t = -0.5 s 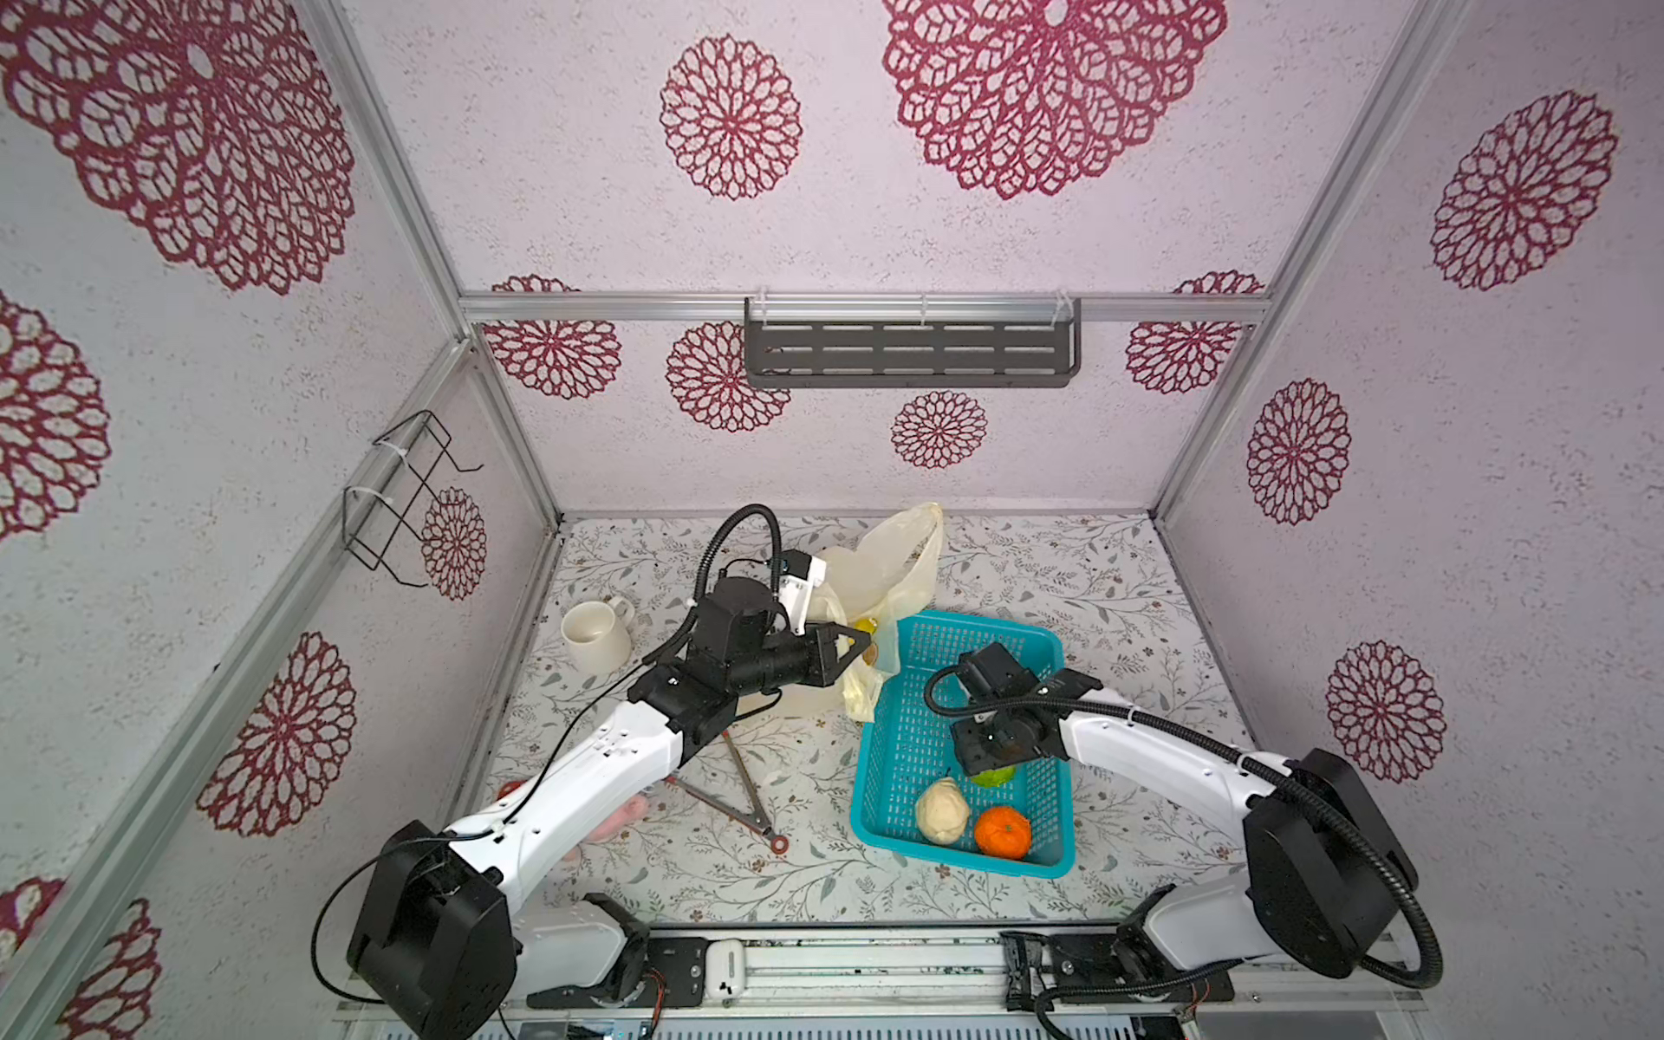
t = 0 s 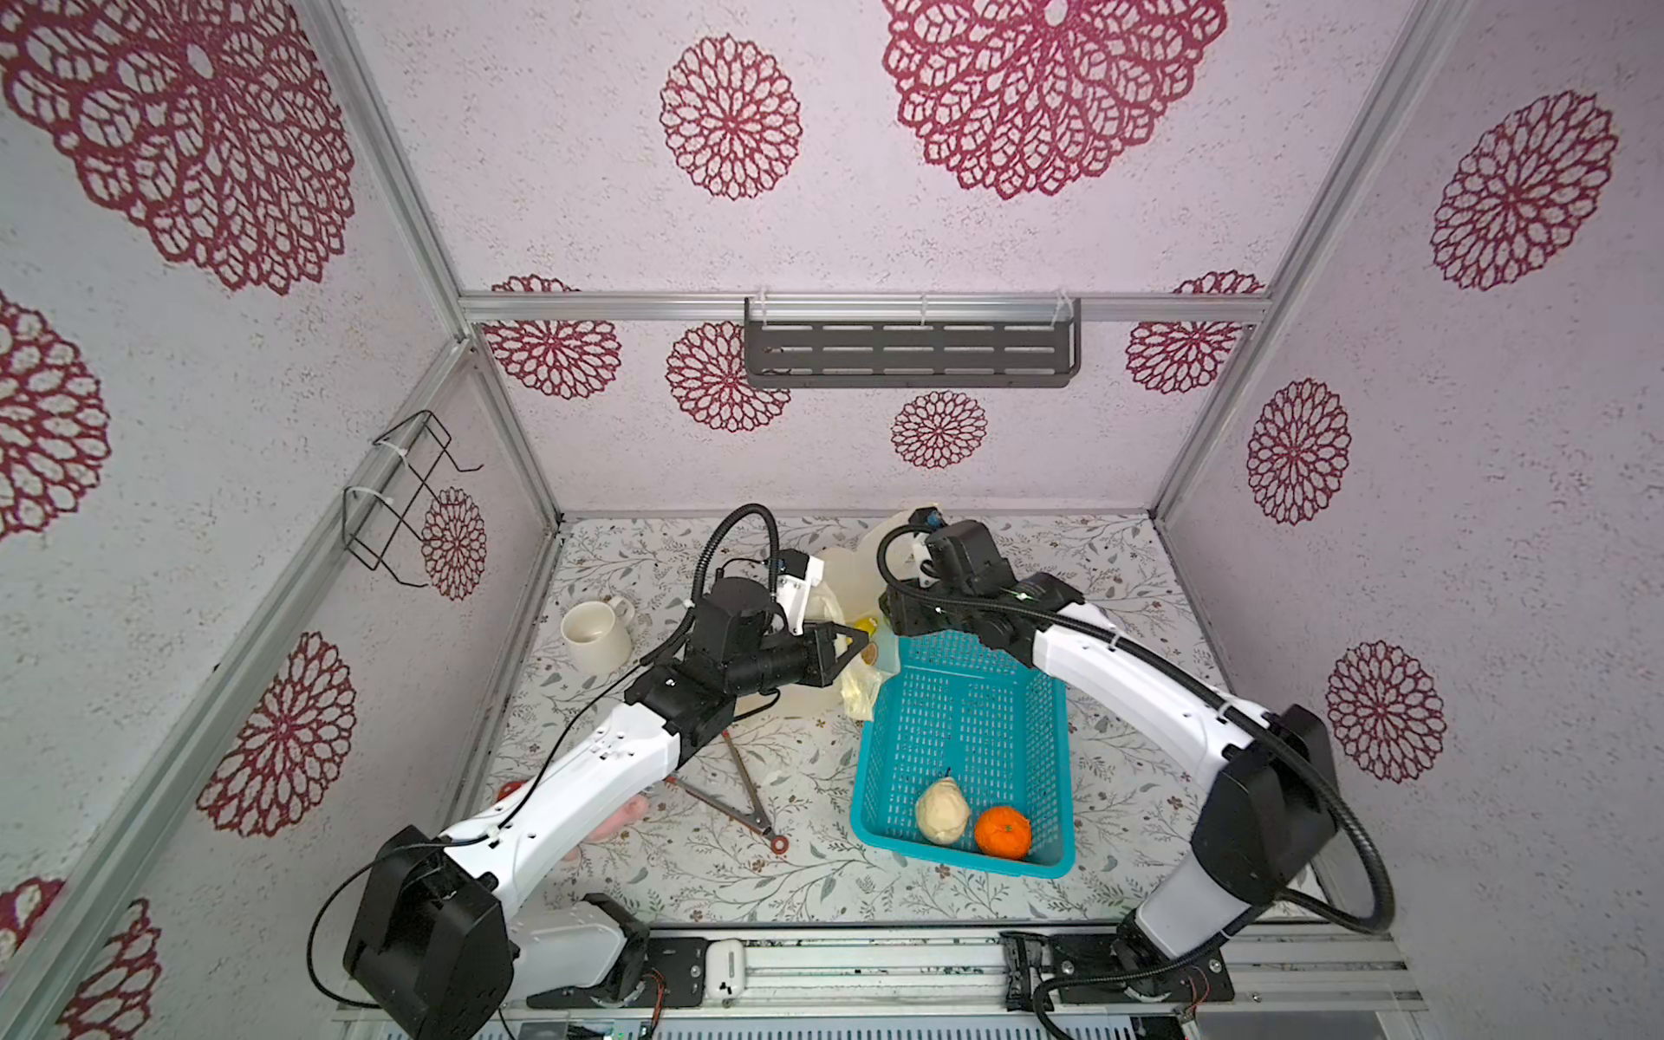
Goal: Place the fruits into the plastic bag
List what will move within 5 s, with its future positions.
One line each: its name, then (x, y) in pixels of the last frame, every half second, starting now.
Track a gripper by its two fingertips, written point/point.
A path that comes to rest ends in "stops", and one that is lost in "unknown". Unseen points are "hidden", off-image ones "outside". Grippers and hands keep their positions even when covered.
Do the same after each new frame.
pale pear: (941, 811) (941, 811) (941, 811) (941, 811) (941, 811) (929, 716) hidden hidden hidden hidden hidden
robot's right gripper: (884, 603)/(922, 597) (829, 599)/(871, 592) (864, 598)/(913, 589) (921, 777)/(965, 758) (919, 816)/(958, 794) (922, 752)/(954, 734) (850, 623)/(884, 609) (825, 630)/(872, 615) (929, 663)/(984, 649) (957, 815)/(1013, 794) (970, 853)/(1023, 832)

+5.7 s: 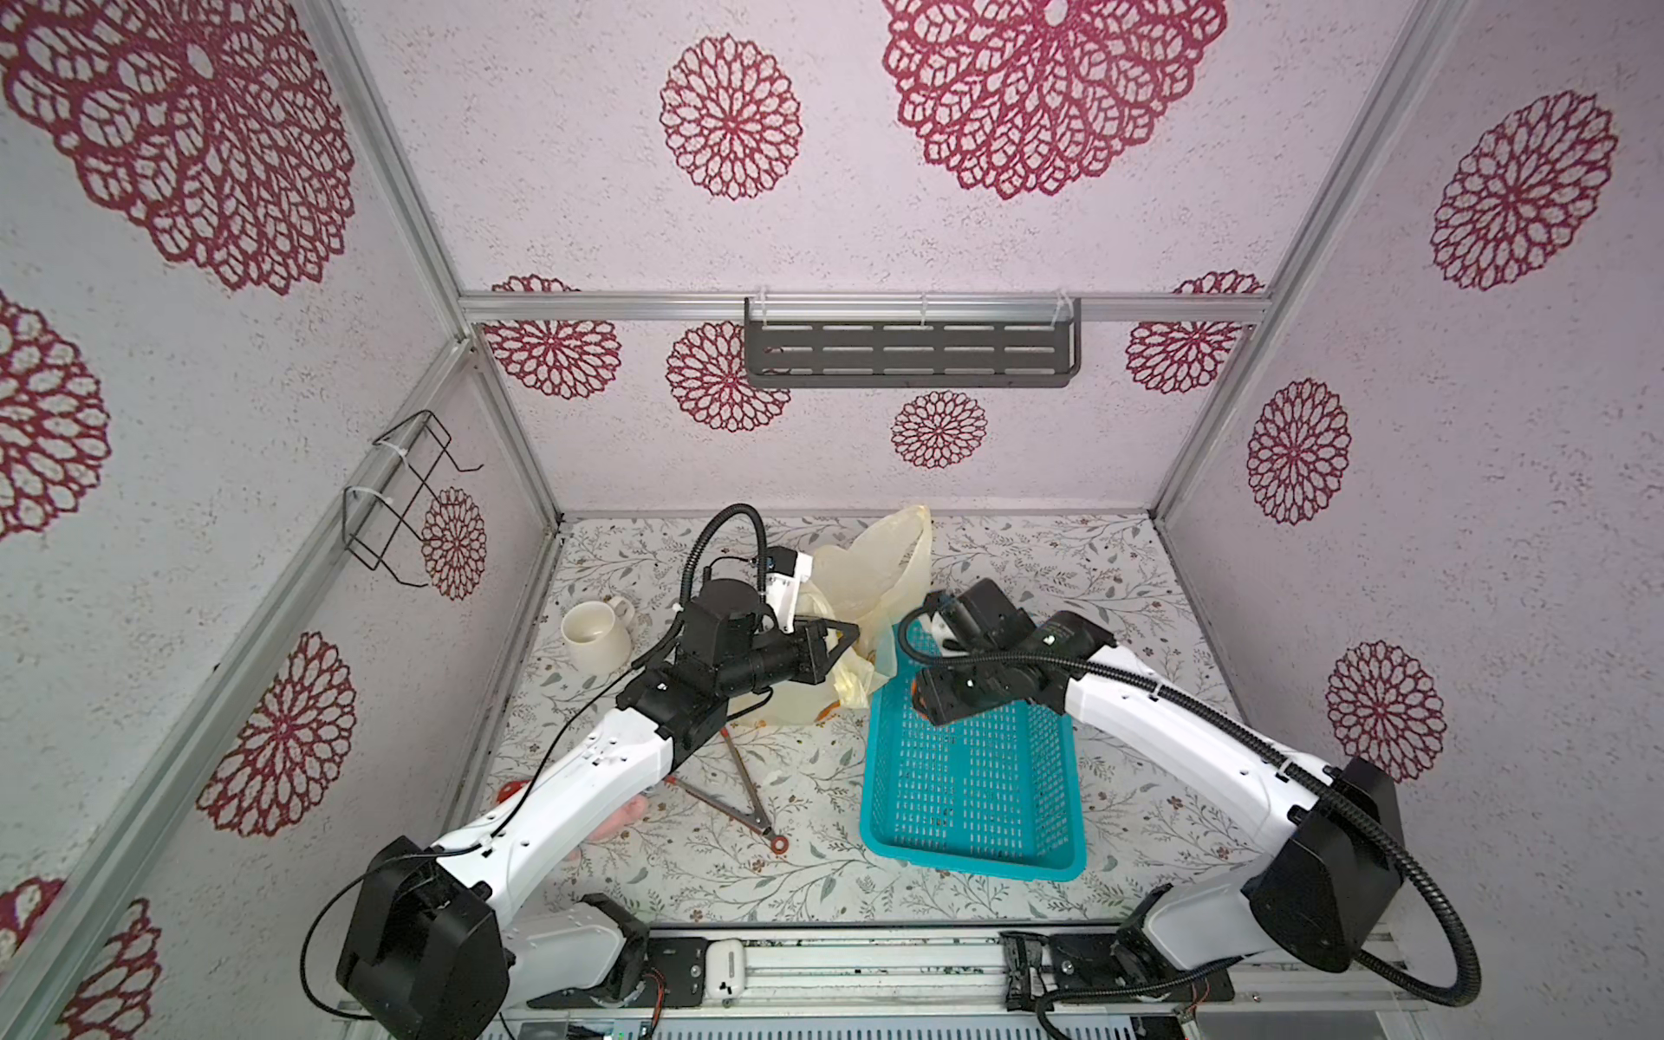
orange: (931, 697) hidden (824, 697) (814, 692) (838, 714) stops
robot's left gripper: (855, 631)/(856, 631) (847, 622)/(848, 622) (854, 601)/(856, 601) (877, 500)/(878, 500) (838, 586)/(839, 585) (803, 561)/(858, 554) (631, 577)/(699, 544) (541, 686)/(605, 645) (536, 673)/(597, 636) (542, 677)/(603, 646) (563, 664)/(626, 642)
robot's right gripper: (919, 705)/(956, 694) (801, 629)/(843, 621) (848, 580)/(893, 584) (922, 572)/(976, 576) (936, 590)/(991, 596) (975, 585)/(1034, 596) (1067, 599)/(1131, 628) (1101, 677)/(1170, 704) (1088, 666)/(1156, 682) (1077, 657)/(1144, 668) (1077, 657)/(1144, 668)

